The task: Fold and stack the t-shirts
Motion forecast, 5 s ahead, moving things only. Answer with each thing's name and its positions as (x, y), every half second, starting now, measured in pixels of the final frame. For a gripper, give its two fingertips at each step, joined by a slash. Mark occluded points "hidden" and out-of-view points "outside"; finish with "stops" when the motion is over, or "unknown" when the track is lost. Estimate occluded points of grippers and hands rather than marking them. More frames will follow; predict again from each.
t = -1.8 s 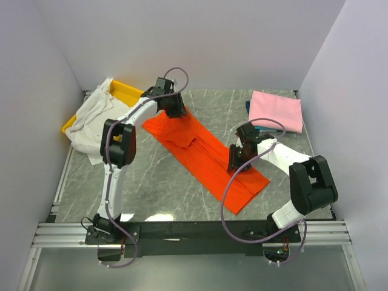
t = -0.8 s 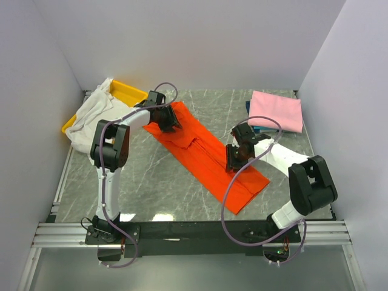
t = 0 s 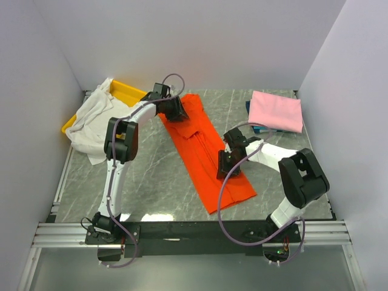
orange t-shirt: (204, 153) (199, 152) (194, 150) (193, 150) (193, 150) (193, 150) (193, 150) (193, 150) (193, 150) (193, 150) (192, 142)
robot's left gripper: (182, 121)/(188, 118) (184, 117)/(191, 115) (186, 115)/(192, 114) (185, 104)/(193, 103) (163, 141)/(174, 139) (160, 180)/(172, 179) (169, 199)/(177, 198) (171, 205)/(176, 204) (175, 206)/(175, 206) (172, 203)/(172, 203) (173, 179)/(173, 179)
robot's right gripper: (217, 178)/(224, 179) (204, 183)/(211, 184) (191, 183)/(198, 184) (200, 178)/(207, 178) (216, 194)/(224, 194) (221, 199)/(225, 199) (221, 200)/(222, 200) (220, 201)/(222, 201) (220, 202)/(220, 202) (221, 204)/(221, 204) (217, 184)/(217, 184)

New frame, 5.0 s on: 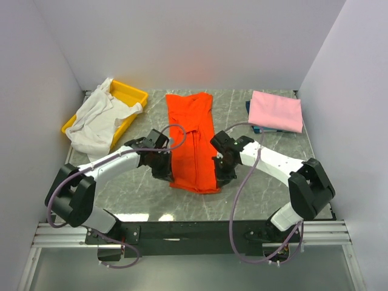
orange t-shirt: (192, 143) (192, 134) (192, 131) (192, 128) stops
robot's left gripper: (174, 181)/(174, 181) (171, 153)/(171, 153) (172, 138)/(172, 138) (172, 131)/(172, 131) (171, 128)/(171, 128) (162, 127)/(170, 124) (166, 152)/(175, 150) (162, 158)/(171, 156) (163, 157)/(171, 155) (166, 160)/(173, 158) (174, 160)/(174, 160)
robot's right gripper: (218, 186)/(218, 186) (210, 154)/(210, 154) (209, 135)/(209, 135) (209, 133)/(209, 133) (209, 126)/(209, 126) (207, 121)/(215, 123) (210, 149)/(218, 150) (213, 154)/(219, 155) (214, 159)/(218, 160) (214, 160)/(215, 160) (214, 160)/(214, 160)

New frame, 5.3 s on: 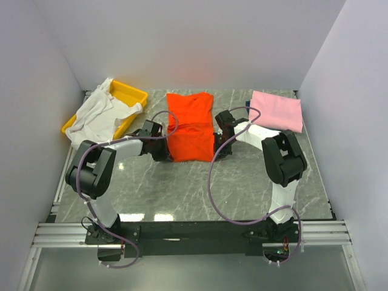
orange t-shirt: (191, 127) (190, 128) (190, 132) (190, 143) (189, 156) (189, 156) (190, 154) (189, 152) (189, 149) stops
robot's left gripper: (172, 160)/(172, 160) (169, 160)/(169, 160) (167, 156)/(167, 156) (161, 169)/(161, 169) (161, 174)/(161, 174) (163, 161)/(163, 161) (165, 145)/(165, 145) (165, 140)/(165, 140) (165, 137)/(165, 137) (155, 125)/(165, 118) (156, 143)/(166, 137)
robot's right gripper: (214, 160)/(214, 160) (215, 160)/(215, 160) (218, 160)/(218, 160) (218, 172)/(218, 172) (221, 171)/(221, 171) (219, 153)/(219, 153) (217, 136)/(217, 136) (214, 129)/(214, 129) (213, 128)/(213, 128) (205, 111)/(220, 114) (206, 130)/(220, 132)

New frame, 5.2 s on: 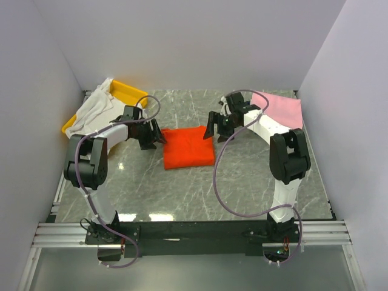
orange t-shirt: (189, 147) (189, 147) (189, 147) (189, 147) (189, 147) (194, 144) (209, 140) (228, 131) (244, 119) (251, 107) (259, 101)
robot's left gripper: (157, 147)/(166, 142) (162, 147)/(169, 144) (165, 149)/(166, 149) (167, 149)/(167, 149) (168, 149)/(168, 149) (166, 148)/(172, 144) (165, 148)/(172, 144) (164, 150)/(170, 147) (162, 152)/(169, 149) stops
robot's right gripper: (204, 138)/(217, 141) (207, 149)/(218, 153) (205, 146)/(215, 151) (202, 143)/(211, 146) (200, 145)/(202, 146) (204, 143)/(205, 143) (223, 133)/(225, 133) (240, 128)/(242, 127) (251, 109)/(252, 109) (255, 96)/(257, 96) (266, 92)/(268, 92)

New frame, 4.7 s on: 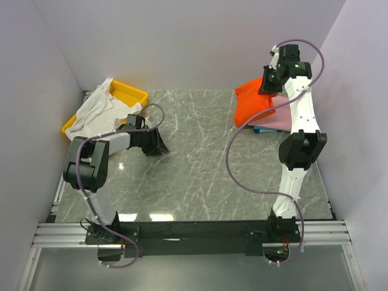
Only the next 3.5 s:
orange t-shirt: (254, 102) (263, 99) (266, 106) (270, 106) (275, 107) (275, 110) stops
robot's left gripper: (162, 154)/(168, 151) (162, 155)/(168, 152) (162, 156)/(169, 153) (163, 159)/(170, 155) (164, 158)/(171, 155) (164, 154)/(171, 151) (157, 138)/(165, 135) (144, 138)/(153, 134)
robot's right gripper: (260, 93)/(261, 93) (271, 91)/(273, 92) (275, 98)/(277, 99) (285, 102)/(286, 102) (291, 103)/(295, 104) (290, 107)/(306, 112) (268, 101)/(287, 105) (227, 138)/(244, 139)

